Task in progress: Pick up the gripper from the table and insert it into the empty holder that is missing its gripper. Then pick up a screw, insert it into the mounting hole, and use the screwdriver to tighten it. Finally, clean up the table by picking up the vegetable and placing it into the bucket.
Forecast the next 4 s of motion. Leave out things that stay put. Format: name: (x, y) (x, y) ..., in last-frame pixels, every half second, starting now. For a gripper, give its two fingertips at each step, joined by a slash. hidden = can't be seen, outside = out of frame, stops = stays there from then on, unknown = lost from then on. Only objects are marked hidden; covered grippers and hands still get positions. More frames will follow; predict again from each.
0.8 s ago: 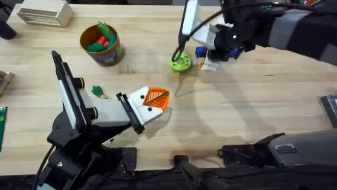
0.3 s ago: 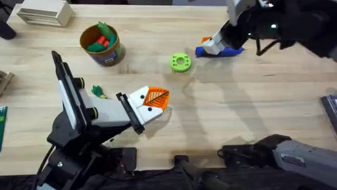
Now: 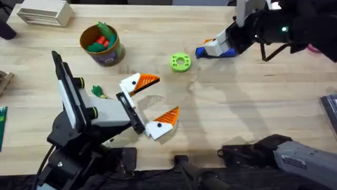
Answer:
green toy vegetable bundle: (103, 97) (103, 97) (103, 97) (103, 97) (102, 97) (100, 98) (93, 98) (91, 59) (90, 36)
left gripper: (160, 79)/(179, 106) (147, 71)/(171, 93) (113, 46)/(151, 61) (90, 73)/(127, 66) (73, 98)/(108, 75) (81, 113)/(106, 93) (90, 100)/(98, 95) (87, 59)/(96, 54) (85, 34)/(95, 30)
right gripper: (203, 42)/(205, 40) (196, 46)/(223, 28) (196, 47)/(222, 28) (196, 50)/(222, 32) (196, 53)/(223, 35) stops

